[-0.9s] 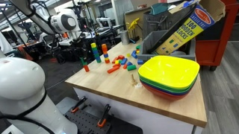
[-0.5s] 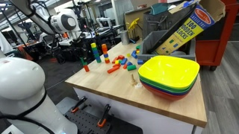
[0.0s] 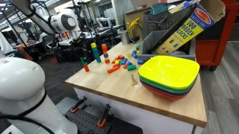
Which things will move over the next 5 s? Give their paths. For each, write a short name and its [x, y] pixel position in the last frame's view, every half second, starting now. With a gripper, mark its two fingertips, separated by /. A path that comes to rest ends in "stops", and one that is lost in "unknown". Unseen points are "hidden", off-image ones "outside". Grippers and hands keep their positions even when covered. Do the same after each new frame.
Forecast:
gripper: [85, 62]/[83, 61] [86, 62]/[83, 61] [86, 62]/[83, 61] [86, 62]/[83, 61] [87, 62]/[82, 62] [86, 62]/[80, 60] [84, 57]/[78, 54] [84, 53]/[78, 51] [91, 51]/[85, 50] [97, 51]/[91, 52] [96, 52]/[90, 53]

